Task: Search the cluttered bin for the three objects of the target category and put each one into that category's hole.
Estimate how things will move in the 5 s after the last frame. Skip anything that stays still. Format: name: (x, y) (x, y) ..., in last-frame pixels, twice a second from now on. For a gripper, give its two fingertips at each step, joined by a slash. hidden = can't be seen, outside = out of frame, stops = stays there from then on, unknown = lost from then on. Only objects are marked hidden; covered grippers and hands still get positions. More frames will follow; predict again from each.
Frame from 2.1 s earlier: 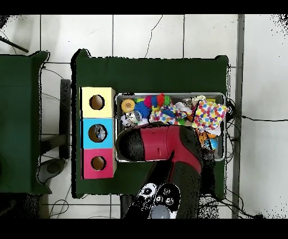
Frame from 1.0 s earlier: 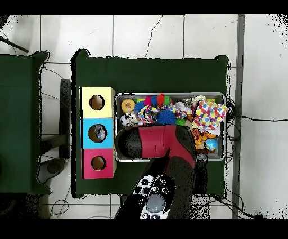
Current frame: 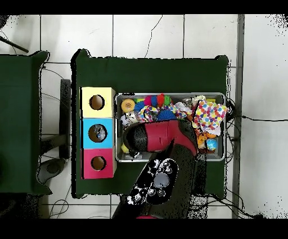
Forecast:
gripper: (173, 128)/(182, 129) (173, 124)/(182, 125) (169, 120)/(177, 120) (160, 115)/(168, 115) (152, 111)/(160, 111) (152, 110)/(160, 111) (154, 110)/(162, 112) (153, 110)/(161, 112) (151, 108)/(159, 110) (153, 104)/(161, 105) (155, 102)/(162, 104)

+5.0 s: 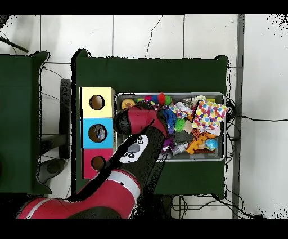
polka-dot cloth: (158, 113) (158, 113) (158, 113) (161, 115) (172, 114) (181, 113) (186, 112) (188, 113) (189, 115) stops
multicolored fuzzy toy: (158, 100) (159, 100) (159, 100) (162, 103) (177, 106) (188, 109) (193, 113) (194, 114) (194, 109) stops
gripper: (156, 102)/(161, 103) (158, 102)/(158, 102) (158, 104)/(158, 104) (168, 110)/(168, 110) (189, 111)/(189, 111) (199, 116)/(199, 116) (199, 117)/(199, 117) (190, 116)/(199, 120) (186, 116)/(195, 120) (168, 117)/(177, 119) (155, 120)/(163, 122)

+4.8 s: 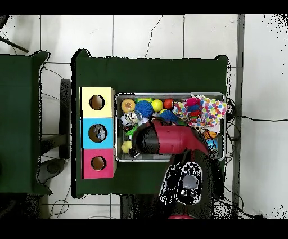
gripper: (164, 118)/(173, 120) (154, 121)/(163, 122) (158, 122)/(167, 124) (160, 124)/(168, 126) (158, 125)/(166, 126) (156, 121)/(164, 122) (156, 118)/(164, 119) (153, 117)/(160, 117) (146, 114)/(154, 116) (144, 110)/(151, 113) (139, 102)/(147, 106)

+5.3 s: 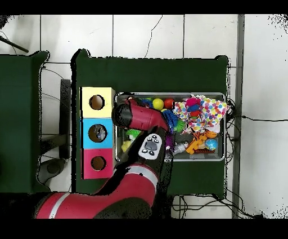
gripper: (141, 99)/(148, 103) (148, 100)/(148, 100) (145, 102)/(145, 102) (147, 109)/(147, 109) (154, 111)/(154, 111) (163, 110)/(163, 110) (171, 113)/(171, 113) (174, 121)/(174, 121) (169, 120)/(174, 123) (167, 118)/(175, 123) (158, 121)/(167, 125)

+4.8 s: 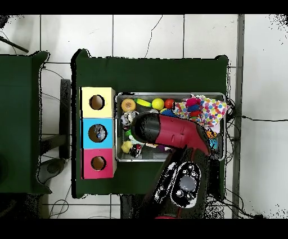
gripper: (164, 119)/(172, 124) (149, 124)/(157, 127) (145, 122)/(153, 125) (147, 115)/(155, 119) (149, 119)/(156, 123) (150, 121)/(157, 124) (147, 122)/(155, 125) (146, 120)/(153, 124) (145, 119)/(152, 123) (145, 125)/(152, 129) (147, 129)/(153, 135)

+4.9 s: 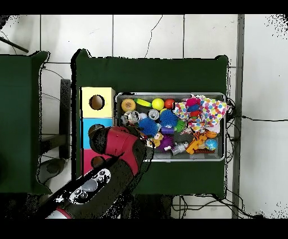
blue spiky ball with eyes: (148, 127) (148, 126) (148, 126) (150, 126) (152, 128) (148, 128) (142, 130) (141, 132) (141, 133) stops
crushed silver can: (131, 117) (131, 117) (131, 117) (131, 117) (130, 118) (128, 118) (126, 116) stops
gripper: (147, 129)/(153, 134) (147, 129)/(153, 134) (146, 126)/(152, 131) (148, 116)/(154, 122) (152, 112)/(159, 118) (144, 117)/(151, 122) (137, 120)/(144, 125) (135, 124)/(142, 129) (136, 126)/(143, 131) (135, 125)/(142, 130) (132, 126)/(139, 132)

